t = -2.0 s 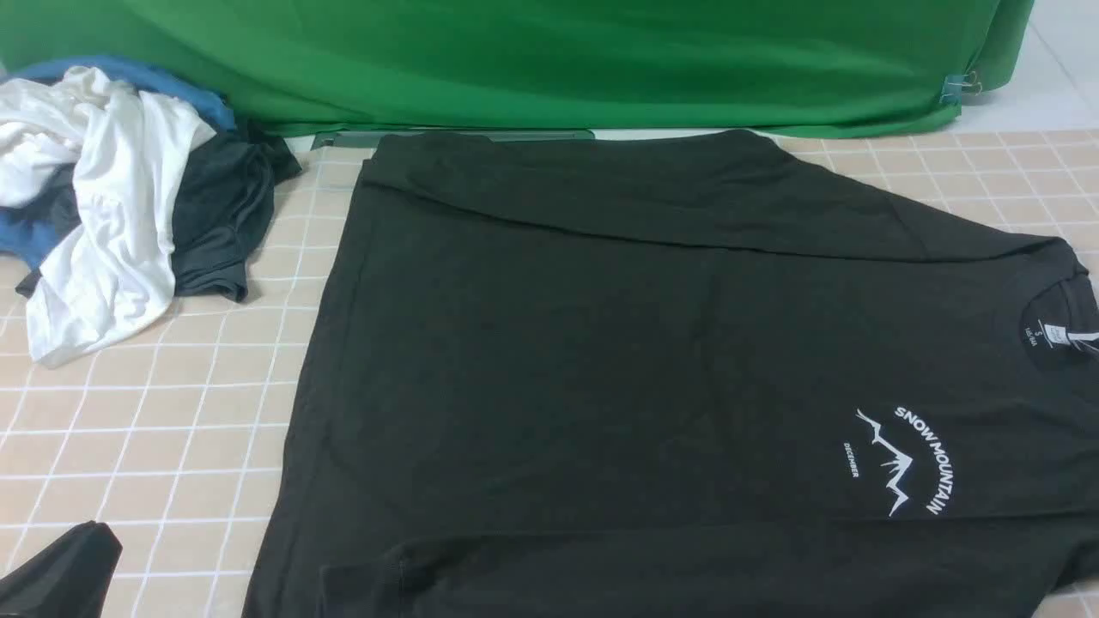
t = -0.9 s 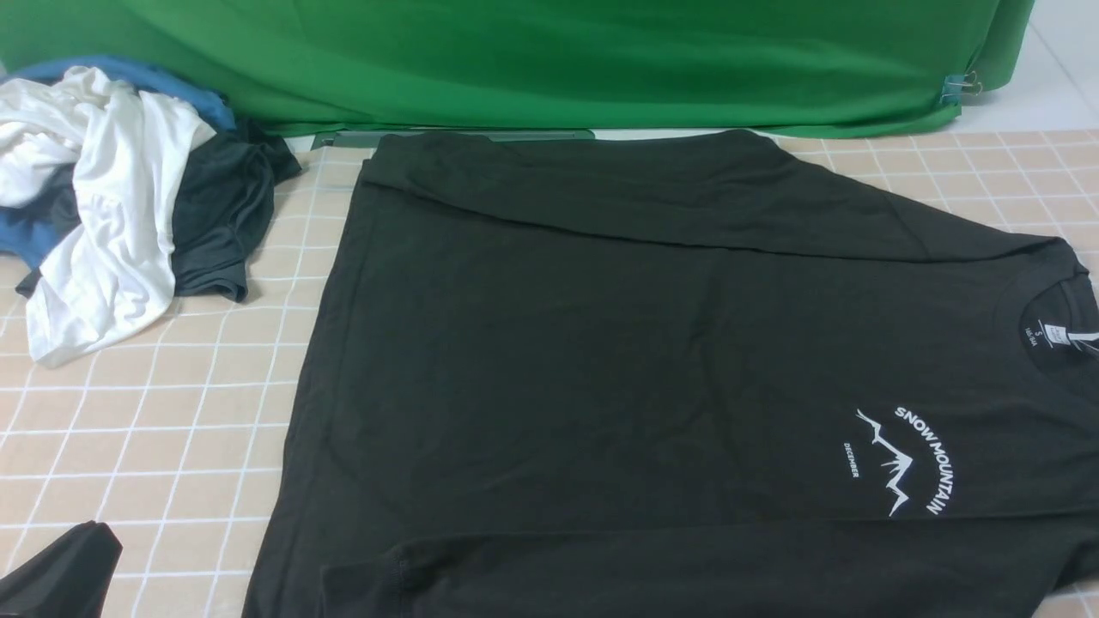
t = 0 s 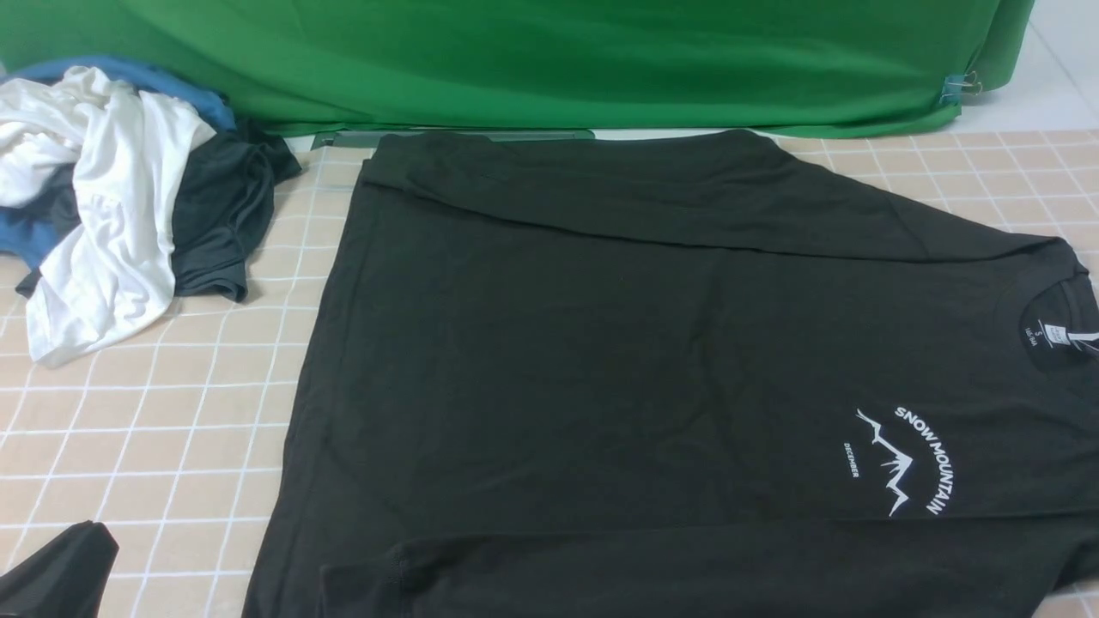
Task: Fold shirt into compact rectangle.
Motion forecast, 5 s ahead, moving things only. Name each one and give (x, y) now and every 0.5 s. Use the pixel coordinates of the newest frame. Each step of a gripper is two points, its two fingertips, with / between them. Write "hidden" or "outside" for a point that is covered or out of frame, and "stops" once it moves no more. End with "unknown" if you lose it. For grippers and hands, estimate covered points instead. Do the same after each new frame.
robot's left gripper: (89, 543)/(92, 543) (83, 519)/(86, 519) (111, 503)/(111, 502) outside (270, 554)/(273, 553) (319, 555)/(352, 561) (332, 586)/(418, 589) (312, 591)/(396, 602) (337, 606)/(388, 610) (377, 526)/(387, 526) (369, 563)/(382, 563)

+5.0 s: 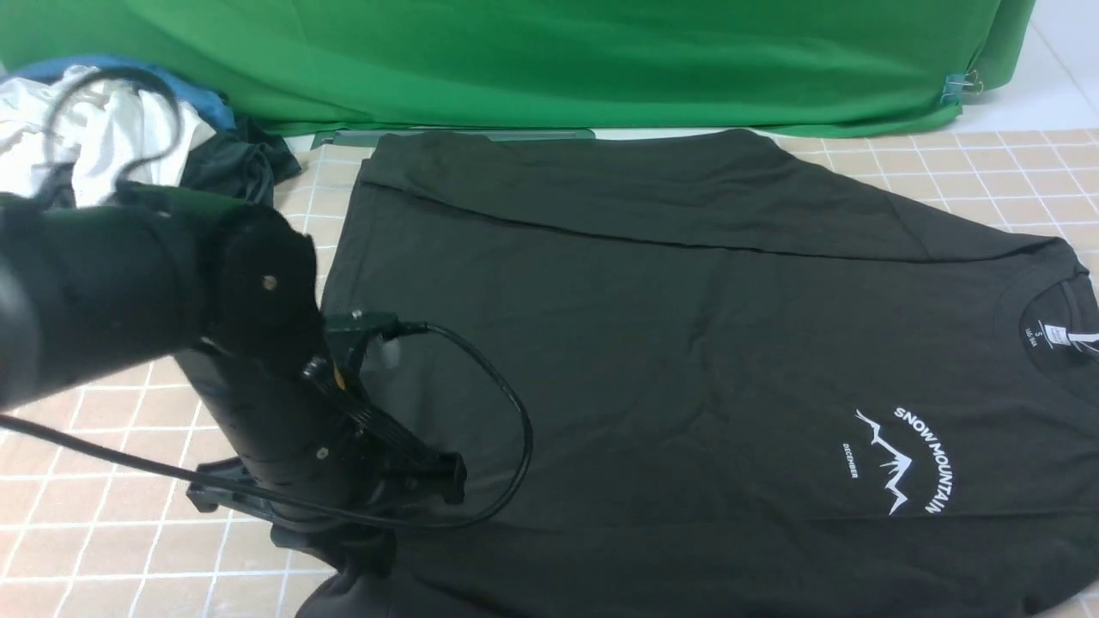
robot's left gripper: (369, 563)/(382, 563) (316, 537)/(405, 542) (295, 575)/(367, 552) (288, 569)/(293, 568) (237, 562)/(326, 546) (284, 559)/(354, 564) (306, 554)/(361, 568) (292, 589)/(360, 608) (337, 604)/(358, 609) (357, 536)/(362, 537) (391, 296)/(396, 296)

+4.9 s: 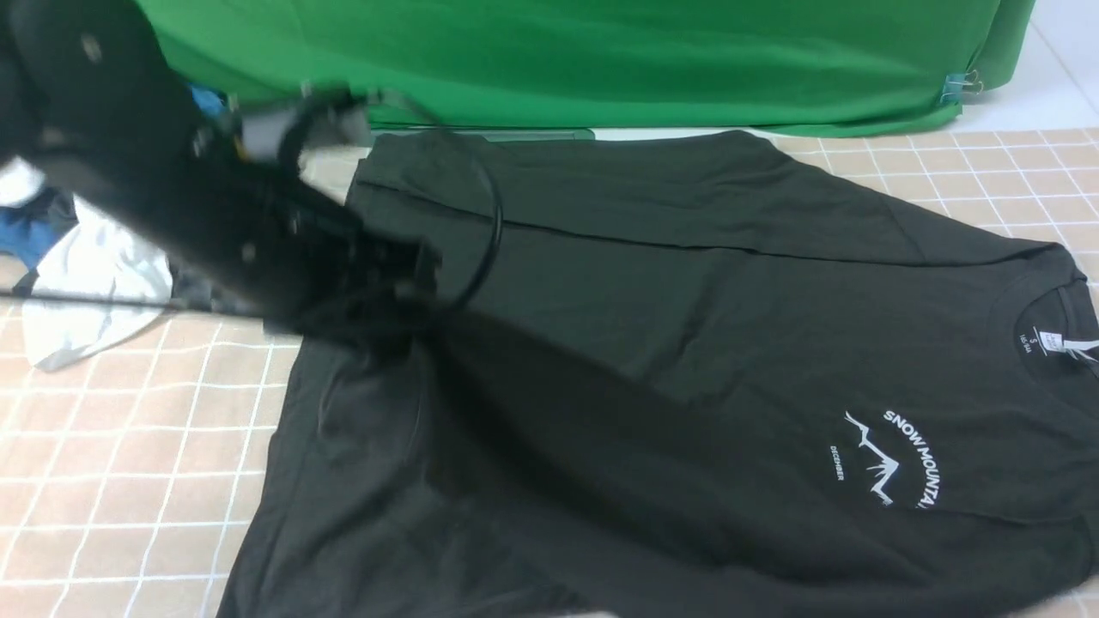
dark long-sleeve shirt: (671, 395) (665, 386) (656, 379) (652, 376) (647, 373) stops
robot's left gripper: (389, 334)/(395, 334) (406, 242)/(411, 242) (418, 176)/(424, 175) (397, 240)/(402, 239) (384, 244)/(396, 243) (323, 124)/(393, 125) (361, 188)/(410, 165) (395, 189)/(438, 162) (414, 183)/(433, 168) (423, 150)/(424, 149) (373, 104)/(375, 103)

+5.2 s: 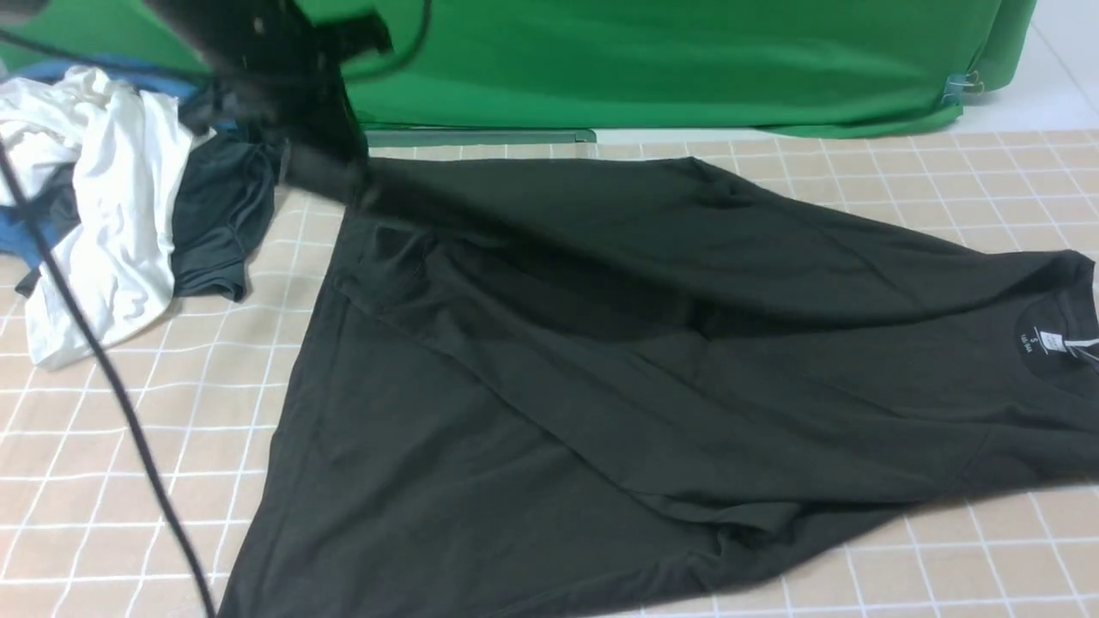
robot's left gripper: (358, 160)/(361, 159) (337, 389)/(340, 388) (343, 472)/(351, 470) (266, 442)/(347, 432) (306, 452)/(369, 442) (328, 426)/(334, 425) (293, 428)/(299, 427) (256, 400)/(262, 399) (196, 412)/(265, 397) (197, 575)/(299, 551) outside
robot's right gripper: outside outside outside outside outside outside outside outside outside (1049, 472)/outside (1040, 463)/(1096, 453)

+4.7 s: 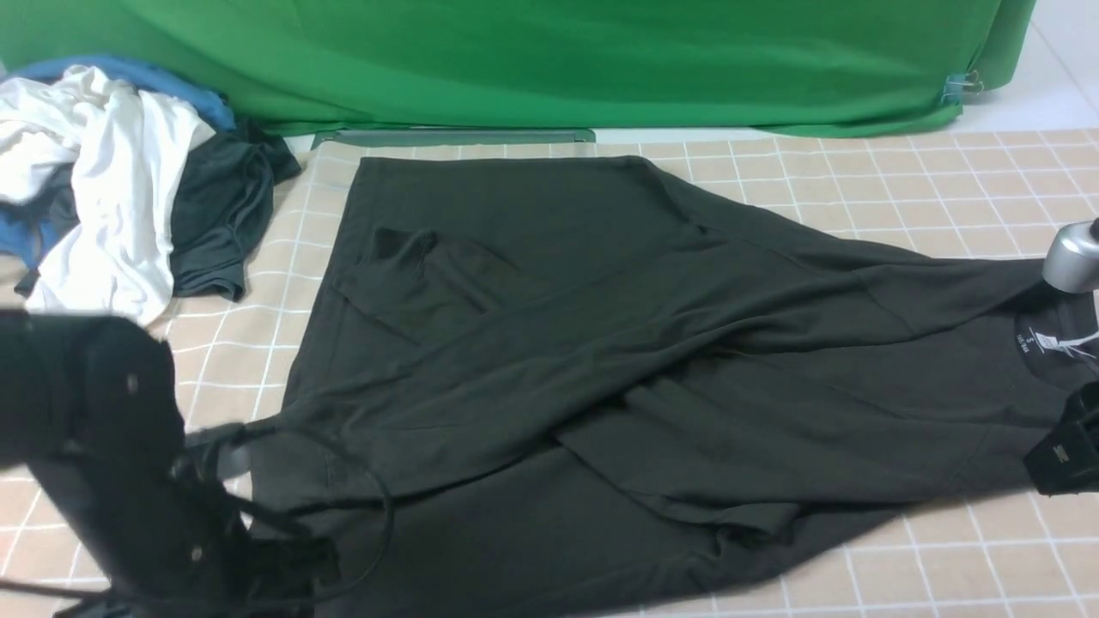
dark long-sleeve shirt: (639, 388) (639, 388) (640, 387) (645, 385) (649, 383) (649, 383) (649, 383) (649, 383) (649, 383) (649, 383) (689, 406)
robot's left gripper: outside outside (287, 602)/(295, 600) (288, 518)/(292, 517) (281, 526)/(285, 525) (281, 526)/(285, 525) (281, 526)/(285, 525) (279, 526)/(284, 525) (274, 526)/(278, 525) (274, 525)/(278, 524) (249, 512)/(253, 511)
robot's right gripper: (1042, 469)/(1097, 459) (1040, 461)/(1096, 451) (1040, 462)/(1096, 451) (1066, 517)/outside (1020, 546)/outside (1025, 477)/outside (1022, 450)/(1068, 427) outside outside (1053, 455)/outside outside

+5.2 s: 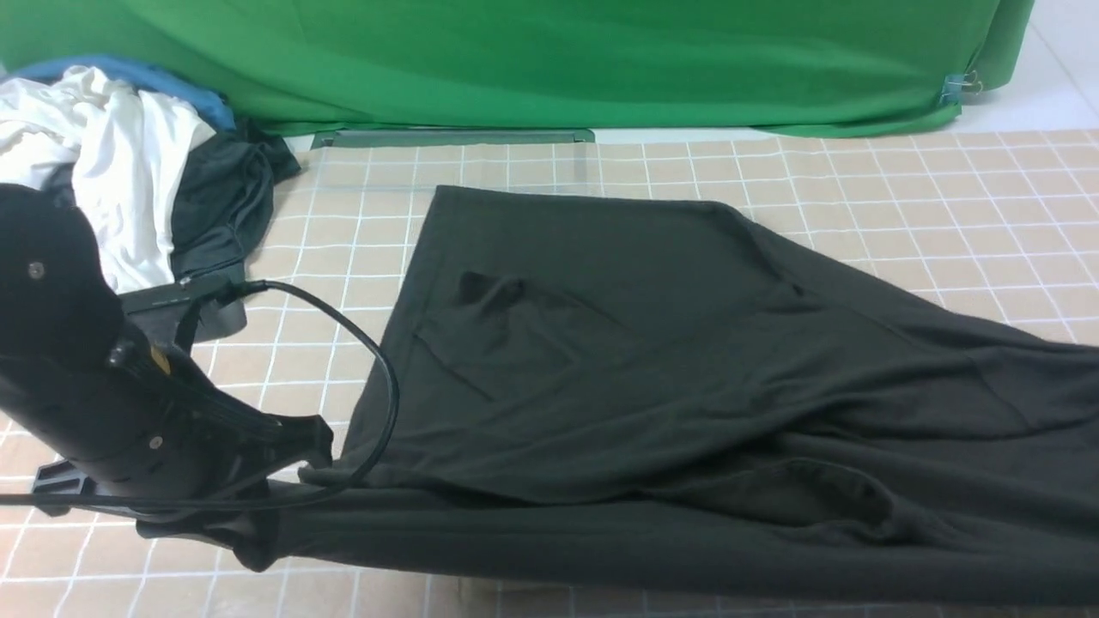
dark long-sleeve shirt: (708, 417) (705, 372) (706, 344) (728, 348) (728, 348) (728, 348) (728, 348) (731, 339) (737, 323) (746, 301) (751, 300)
robot's left gripper: (251, 530)/(256, 529) (298, 401)/(302, 400) (365, 233)/(368, 232) (391, 201)/(393, 201) (423, 282)/(438, 280) (441, 283)/(502, 295) (464, 316)/(512, 333) (494, 310)/(496, 311) (470, 179)/(472, 179) (462, 163)/(464, 163) (457, 167)/(468, 164)

